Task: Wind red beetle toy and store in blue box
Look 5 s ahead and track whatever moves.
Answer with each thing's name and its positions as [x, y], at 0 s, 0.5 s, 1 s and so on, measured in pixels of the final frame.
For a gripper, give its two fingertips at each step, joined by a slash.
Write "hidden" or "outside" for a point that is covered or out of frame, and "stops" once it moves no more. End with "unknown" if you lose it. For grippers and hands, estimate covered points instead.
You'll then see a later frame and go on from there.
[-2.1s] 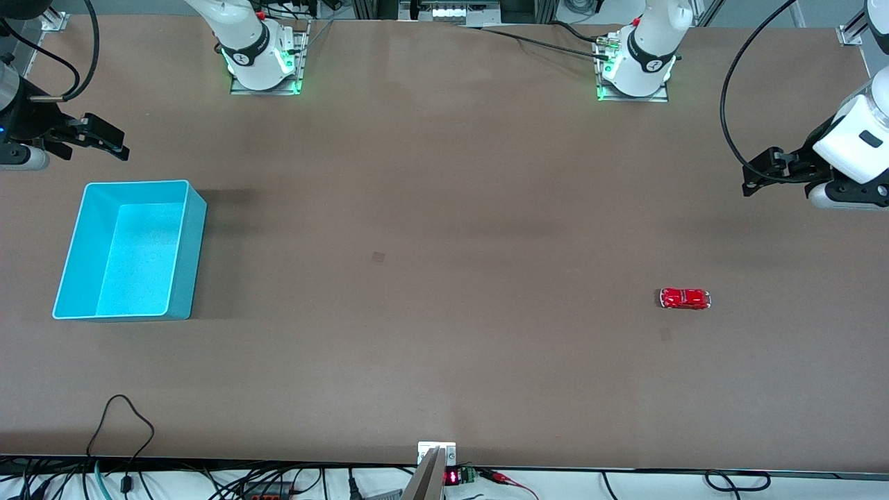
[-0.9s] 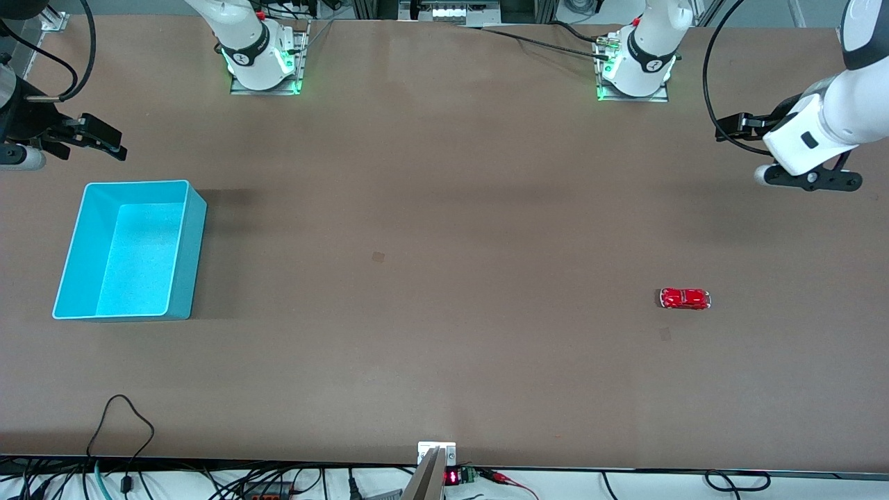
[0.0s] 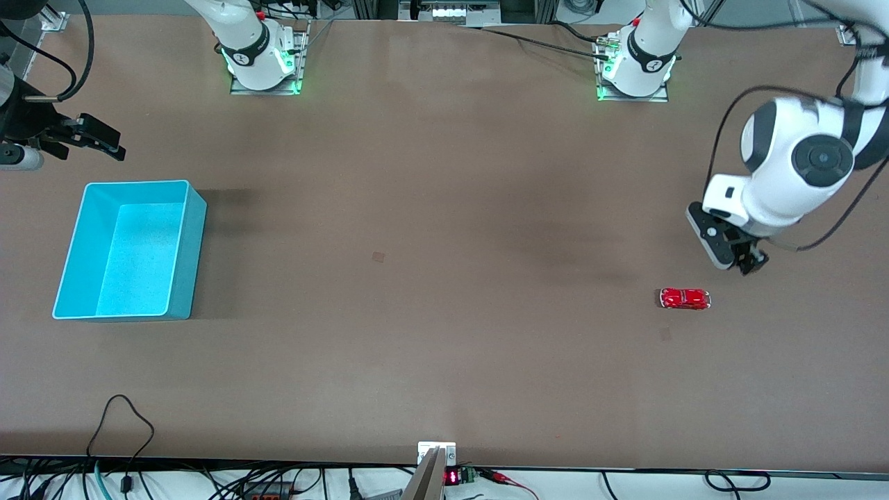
red beetle toy car: [685, 299] [685, 299] [685, 299] [685, 299] [702, 298] [734, 297] [734, 297] [666, 295] [524, 288] [384, 281] [287, 275]
robot's left gripper: [708, 228]/[730, 264] [702, 270]/[713, 306] [687, 279]/[694, 313] [688, 292]/[691, 308] [690, 289]/[693, 306] [737, 289]/[741, 306] [738, 287]/[742, 307] [744, 276]/[750, 315] [769, 248]/[786, 289] [798, 219]/[832, 255] [796, 186]/[843, 210]

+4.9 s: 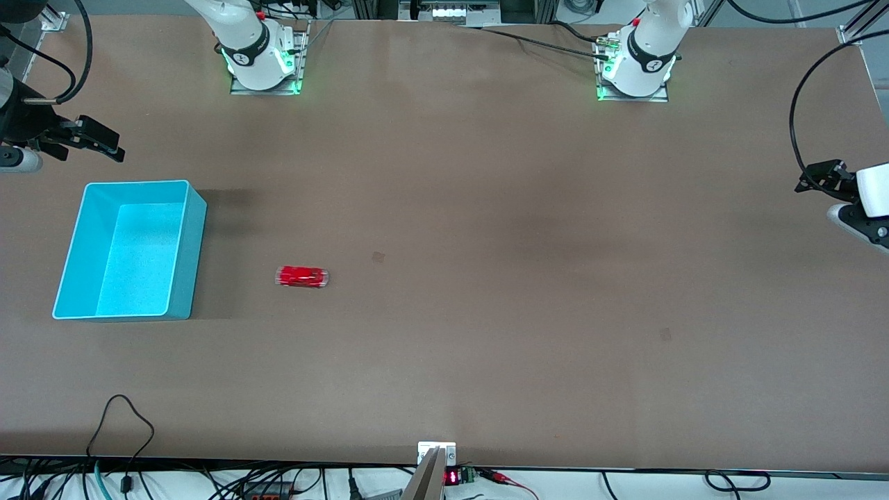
red beetle toy car: [301, 276] [240, 272] [221, 271] [221, 271] [221, 271] [221, 271] [221, 271] [221, 271] [221, 271] [217, 277] [198, 295]
robot's left gripper: [799, 188]/[844, 214] [785, 191]/[839, 209] [758, 201]/[814, 203] [753, 166]/[807, 167] [750, 168]/[804, 170] [751, 172]/[805, 176] [750, 174]/[804, 179] [750, 174]/[804, 179] [747, 174]/[802, 179] stops
robot's right gripper: [68, 156]/[119, 157] [73, 163]/[124, 163] [103, 182]/[152, 179] [140, 239]/[182, 219] [170, 275]/[197, 240] [190, 283]/[207, 247] [211, 283]/[223, 248] [216, 288]/[225, 253] [222, 285]/[229, 256] [218, 286]/[223, 268] [199, 308]/[212, 289]

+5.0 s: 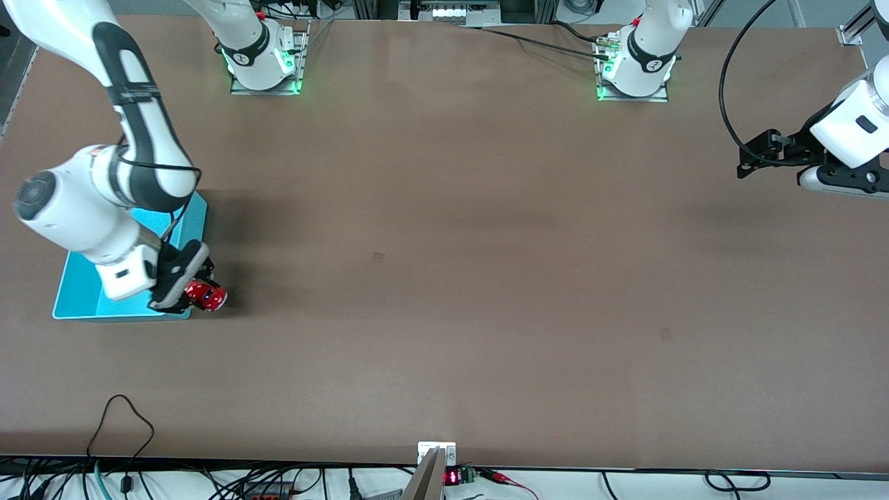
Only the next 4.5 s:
red beetle toy car: [203, 294] [153, 296] [137, 273] [146, 260] [156, 261] stops
robot's right gripper: [201, 306]/[213, 288] [150, 303]/[169, 293] [113, 275]/[131, 273] [136, 267]/[152, 268] [143, 268]/[162, 270] [106, 268]/[143, 270] [80, 263]/[126, 263] [56, 218]/[107, 221] [68, 181]/[117, 185] [61, 160]/[112, 163]

